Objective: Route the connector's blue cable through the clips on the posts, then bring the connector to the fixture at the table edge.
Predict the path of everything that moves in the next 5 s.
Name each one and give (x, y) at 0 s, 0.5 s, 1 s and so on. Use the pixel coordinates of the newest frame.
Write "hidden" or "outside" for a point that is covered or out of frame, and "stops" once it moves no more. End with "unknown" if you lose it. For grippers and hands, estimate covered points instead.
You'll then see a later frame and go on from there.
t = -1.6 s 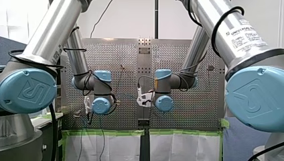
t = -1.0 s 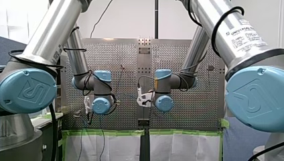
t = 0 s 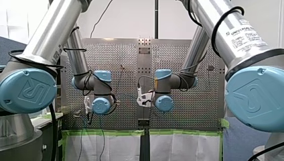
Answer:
blue cable with connector: (101, 120) (101, 120) (101, 120) (101, 120) (101, 120) (101, 120) (101, 120) (101, 121) (102, 121) (105, 119) (107, 117)
robot's left gripper: (112, 98) (112, 98) (112, 98) (112, 98) (112, 98) (112, 98) (112, 101) (113, 101) (113, 101) (113, 101) (118, 89)
robot's right gripper: (152, 95) (152, 95) (152, 95) (152, 95) (152, 95) (152, 95) (152, 95) (152, 95) (152, 100) (153, 109) (149, 96)

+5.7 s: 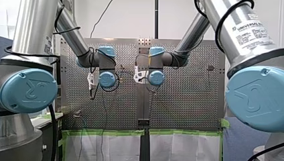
blue cable with connector: (106, 110) (105, 109) (107, 108) (108, 107) (107, 107) (107, 107) (106, 107) (105, 107) (104, 107) (100, 107) (100, 107)
robot's left gripper: (113, 78) (111, 77) (112, 72) (111, 69) (111, 70) (111, 68) (111, 68) (112, 71) (112, 69) (110, 68) (109, 69)
robot's right gripper: (150, 75) (150, 68) (152, 66) (153, 64) (152, 66) (151, 67) (153, 67) (154, 68) (155, 67) (158, 66) (159, 67)

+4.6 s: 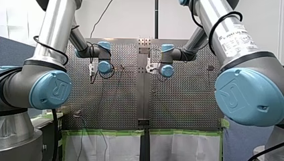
blue cable with connector: (99, 107) (100, 107) (100, 107) (102, 107) (108, 107) (112, 107) (114, 107) stops
robot's left gripper: (110, 68) (108, 69) (109, 69) (109, 69) (114, 71) (114, 72) (114, 73) (114, 68) (115, 66) stops

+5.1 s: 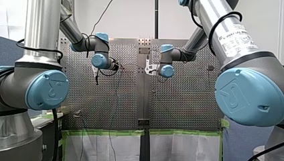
robot's left gripper: (116, 66) (117, 66) (117, 67) (123, 63) (130, 63) (133, 61) (132, 64) (131, 64) (132, 66) (130, 68) (129, 67)

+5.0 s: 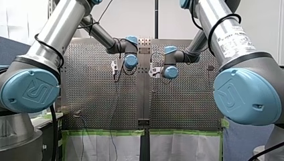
robot's left gripper: (129, 67) (129, 66) (129, 66) (129, 66) (130, 68) (132, 70) (133, 73) (135, 79) (136, 85) (136, 87) (137, 92)
robot's right gripper: (160, 72) (159, 72) (159, 72) (159, 72) (160, 73) (161, 75) (162, 77) (163, 81) (164, 85) (164, 87) (167, 88)

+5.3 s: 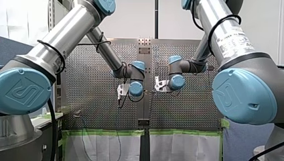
robot's left gripper: (138, 92) (139, 96) (141, 95) (142, 95) (141, 95) (141, 94) (141, 94) (141, 97) (141, 97) (142, 95) (142, 94)
robot's right gripper: (168, 88) (169, 88) (170, 88) (172, 89) (171, 90) (171, 89) (173, 89) stops

